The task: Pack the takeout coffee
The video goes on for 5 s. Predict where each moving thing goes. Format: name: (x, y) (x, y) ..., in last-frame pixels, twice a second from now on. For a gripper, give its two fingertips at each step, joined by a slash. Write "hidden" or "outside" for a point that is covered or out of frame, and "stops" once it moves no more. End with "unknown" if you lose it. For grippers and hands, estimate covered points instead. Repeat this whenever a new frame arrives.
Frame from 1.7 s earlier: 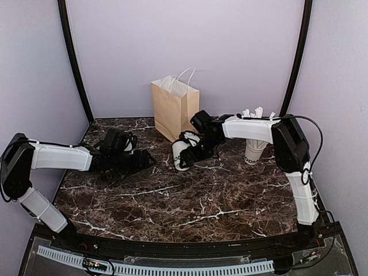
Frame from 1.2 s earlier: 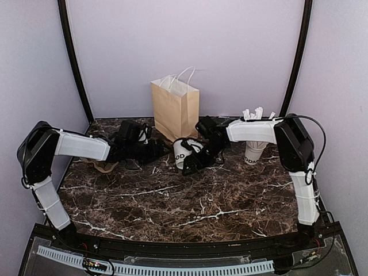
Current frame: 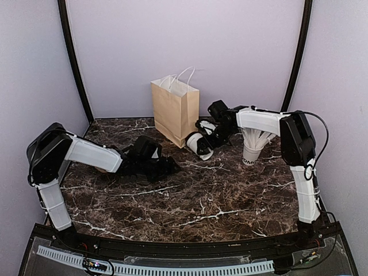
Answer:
white coffee cup with black lid: (200, 145) (201, 144) (197, 141) (189, 149) (185, 157) (185, 160) (184, 162) (183, 164) (183, 166) stops
robot's left gripper: (166, 176)/(180, 169) (153, 172)/(168, 167) (149, 147)/(163, 143) (163, 135)/(172, 137) (169, 143)/(174, 146) (171, 147)/(174, 149) (167, 148)/(172, 152) (165, 151)/(168, 154) (167, 154)/(169, 156) (166, 156)/(169, 158) (168, 158)/(169, 159)
robot's right gripper: (198, 153)/(212, 146) (201, 153)/(211, 147) (200, 153)/(208, 146) (196, 163)/(197, 154) (197, 171)/(194, 160) (198, 174)/(195, 163) (195, 175)/(193, 165) (195, 175)/(192, 165) (197, 177)/(194, 168) stops

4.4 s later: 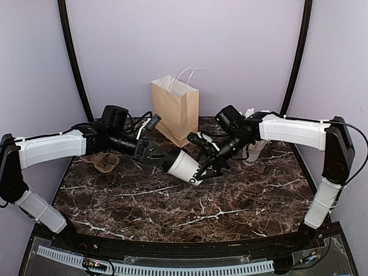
white coffee cup with black lid: (183, 167) (183, 167) (181, 171) (177, 177) (173, 186) (173, 189) (173, 189) (173, 189) (173, 188) (173, 186) (174, 182)
robot's left gripper: (165, 155)/(169, 158) (168, 158)/(169, 159) (160, 162)/(165, 164) (164, 162)/(174, 173) (165, 172)/(175, 187) (166, 169)/(178, 186) (156, 165)/(171, 179) (150, 180)/(165, 185) (157, 181)/(171, 188) (161, 181)/(174, 189) (159, 189)/(172, 197)
robot's right gripper: (197, 178)/(193, 169) (196, 179)/(193, 169) (200, 177)/(196, 163) (202, 164)/(207, 155) (203, 165)/(209, 158) (203, 166)/(209, 159) (196, 176)/(200, 172) (187, 177)/(191, 178) (185, 174)/(188, 175) (182, 174)/(185, 175) (182, 175)/(184, 178)

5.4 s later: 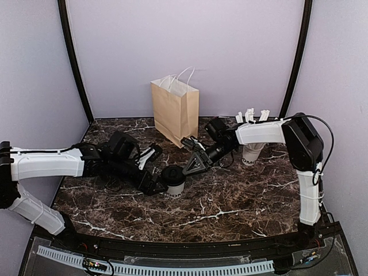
white coffee cup with black lid: (174, 182) (174, 182) (174, 182) (174, 182) (174, 181) (174, 180) (173, 179) (170, 174) (167, 170) (169, 190) (162, 207)
robot's left gripper: (153, 179)/(167, 189) (158, 175)/(172, 179) (160, 175)/(174, 179) (158, 177)/(171, 182) (161, 181)/(171, 183) (163, 188)/(168, 185) (165, 189)/(169, 184) (159, 176)/(165, 173) (156, 164)/(164, 162) (156, 175)/(164, 172) (158, 183)/(162, 203)
robot's right gripper: (184, 172)/(187, 174) (181, 161)/(184, 162) (182, 166)/(184, 167) (183, 168)/(185, 171) (183, 168)/(185, 171) (183, 169)/(185, 172) (182, 168)/(185, 171) (182, 166)/(185, 168) (183, 162)/(186, 164) (182, 162)/(186, 164) (191, 165)/(194, 163)

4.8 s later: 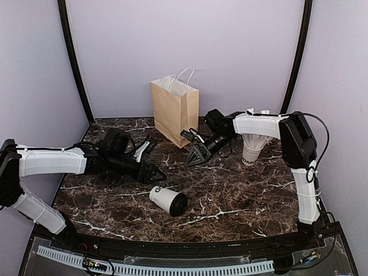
white coffee cup with black lid: (168, 201) (154, 214) (167, 205) (179, 196) (184, 191) (189, 186) (187, 181) (187, 172) (188, 167) (191, 168) (204, 168)
robot's left gripper: (156, 174)/(165, 178) (152, 191)/(152, 213) (155, 201)/(152, 222) (165, 183)/(163, 207) (180, 182)/(176, 203) (184, 178)/(184, 198) (181, 179)/(186, 195) (182, 167)/(188, 184) (182, 167)/(189, 184) (182, 166)/(190, 185) (171, 167)/(181, 189)
robot's right gripper: (185, 166)/(189, 166) (197, 156)/(199, 154) (199, 160)/(200, 158) (199, 168)/(202, 166) (206, 161)/(207, 156) (214, 167)/(215, 159) (217, 169)/(218, 159) (205, 167)/(205, 157) (198, 165)/(200, 156) (197, 165)/(199, 157) (214, 168)/(218, 159)

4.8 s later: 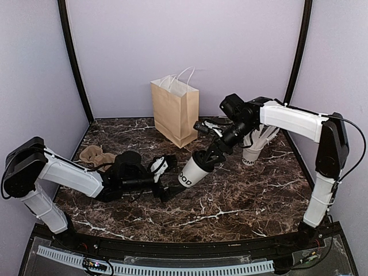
white coffee cup with black lid: (195, 169) (218, 167) (222, 162) (219, 155) stops
brown paper bag: (175, 111) (175, 111) (175, 111) (175, 111) (175, 111) (175, 111) (175, 111) (175, 111) (175, 111) (168, 114) (158, 126)
robot's left gripper: (175, 166)/(185, 189) (165, 167)/(177, 189) (161, 164)/(174, 186) (155, 145)/(173, 159) (149, 116)/(169, 122) (133, 134)/(151, 136) (135, 154)/(151, 156) (136, 160)/(152, 162) (138, 162)/(154, 164) stops
robot's right gripper: (204, 164)/(207, 156) (226, 170)/(231, 158) (221, 154)/(229, 143) (218, 151)/(229, 138) (206, 124)/(217, 114) (182, 90)/(192, 82) (169, 95)/(178, 88) (170, 93)/(179, 85) (166, 107)/(173, 96) (166, 119)/(170, 109) (172, 127)/(173, 122)

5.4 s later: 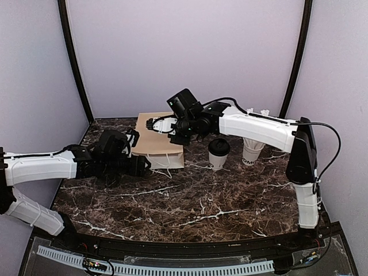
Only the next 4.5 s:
brown paper bag: (159, 140) (159, 140) (162, 139) (172, 133) (177, 140) (173, 143) (170, 145) (170, 146) (167, 148) (167, 158)
robot's left gripper: (135, 162)/(150, 165) (137, 163)/(148, 177) (160, 155)/(161, 156) (167, 104)/(168, 105) (166, 108)/(166, 109) (165, 110)/(165, 110) (163, 108)/(163, 108) (163, 111)/(163, 111) (138, 104)/(151, 112) (92, 146)/(103, 146)
robot's right gripper: (172, 135)/(172, 130) (184, 153)/(186, 140) (204, 156)/(209, 135) (211, 166)/(203, 143) (197, 140)/(194, 113) (181, 137)/(185, 118) (179, 132)/(183, 119) (176, 131)/(178, 124) (176, 129)/(176, 128) (176, 130)/(176, 130)

